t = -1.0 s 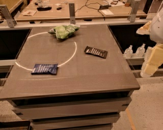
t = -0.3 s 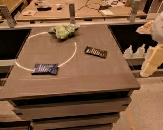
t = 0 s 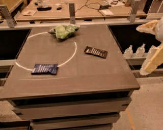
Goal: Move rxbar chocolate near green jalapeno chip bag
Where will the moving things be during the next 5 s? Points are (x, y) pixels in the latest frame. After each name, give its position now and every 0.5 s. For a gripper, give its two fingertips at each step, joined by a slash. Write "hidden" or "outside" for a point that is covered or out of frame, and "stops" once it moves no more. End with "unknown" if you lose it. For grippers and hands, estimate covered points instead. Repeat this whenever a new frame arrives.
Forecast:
robot gripper: (142, 73)/(137, 29) (136, 73)/(134, 30) (126, 72)/(132, 33) (122, 68)/(127, 31) (117, 63)/(122, 29) (113, 60)/(117, 29) (109, 61)/(115, 34) (105, 63)/(111, 38) (99, 66)/(105, 41) (96, 64)/(103, 41) (95, 60)/(101, 43)

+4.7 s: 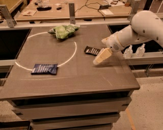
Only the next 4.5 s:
black chocolate rxbar: (96, 52) (96, 52) (96, 52) (96, 52) (93, 53) (91, 49) (87, 45) (82, 40) (76, 36) (73, 34)
robot gripper: (95, 63)/(102, 41) (95, 59)/(100, 44) (96, 58)/(100, 46) (96, 59)/(100, 47) (96, 59)/(98, 50) (94, 53)/(96, 46) (90, 48)/(92, 41) (85, 43)/(86, 36) (79, 40)/(81, 33) (76, 38)/(78, 31)

